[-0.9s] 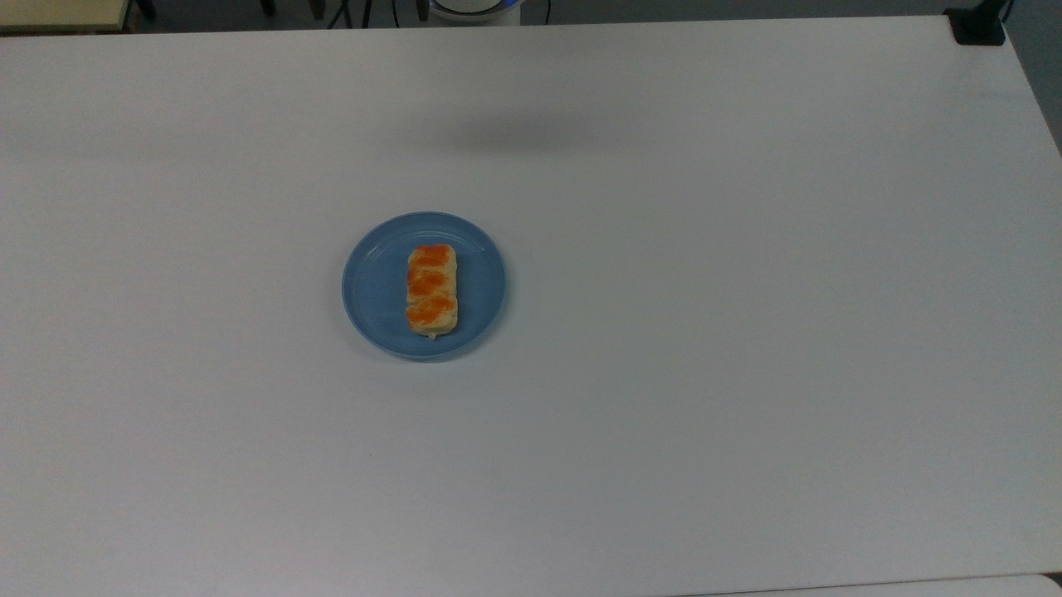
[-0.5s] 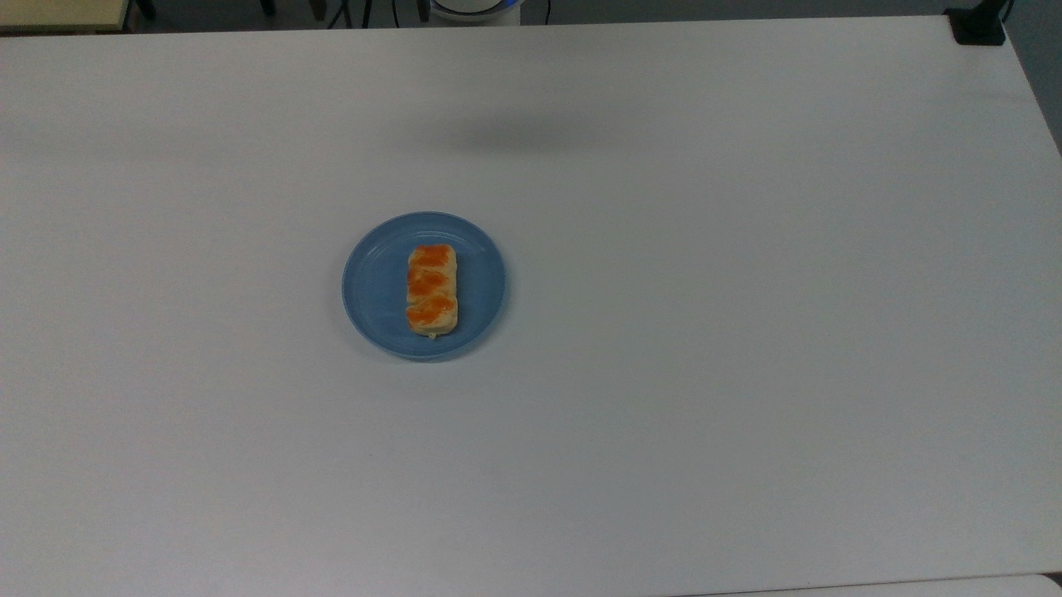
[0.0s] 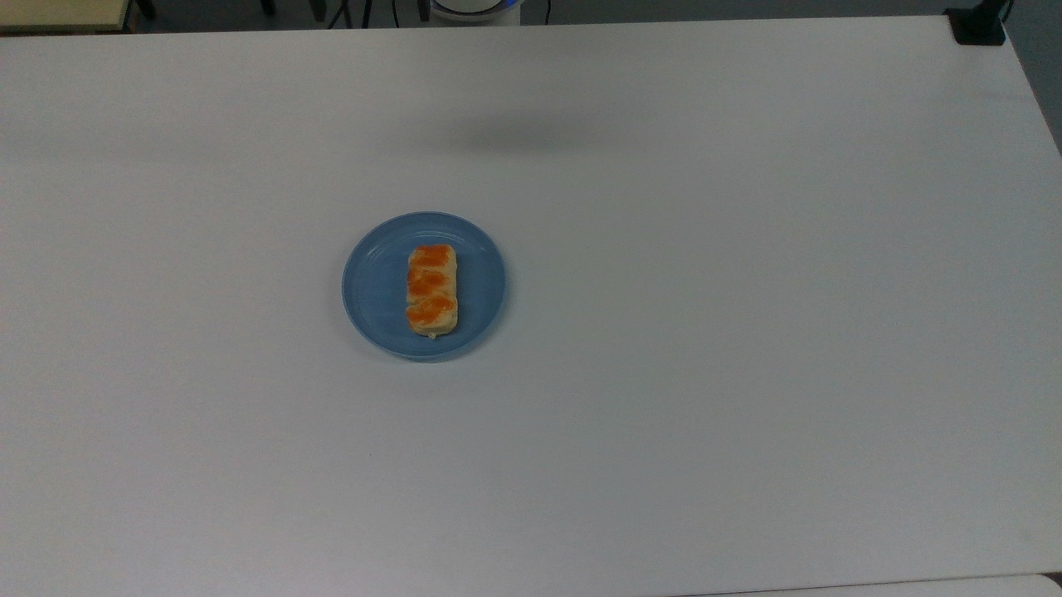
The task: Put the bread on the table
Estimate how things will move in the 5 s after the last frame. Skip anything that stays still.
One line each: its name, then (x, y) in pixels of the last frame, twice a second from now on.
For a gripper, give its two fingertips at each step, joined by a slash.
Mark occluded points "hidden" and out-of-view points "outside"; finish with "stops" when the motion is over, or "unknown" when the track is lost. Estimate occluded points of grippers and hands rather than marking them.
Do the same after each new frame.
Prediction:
golden bread roll: (431, 290) (431, 290) (431, 290) (431, 290) (431, 290) (419, 287) (368, 271) (244, 271) (227, 333) (233, 353) (234, 353)
gripper: (325, 17)/(419, 17) (313, 60)/(405, 62) (329, 153)/(411, 158) (363, 247)/(438, 256) (402, 282)/(473, 291) (410, 293)/(452, 299) (370, 276)/(401, 279) (225, 266)/(258, 269) (218, 350)/(250, 353) (200, 353)/(267, 358) (168, 289)/(250, 299)

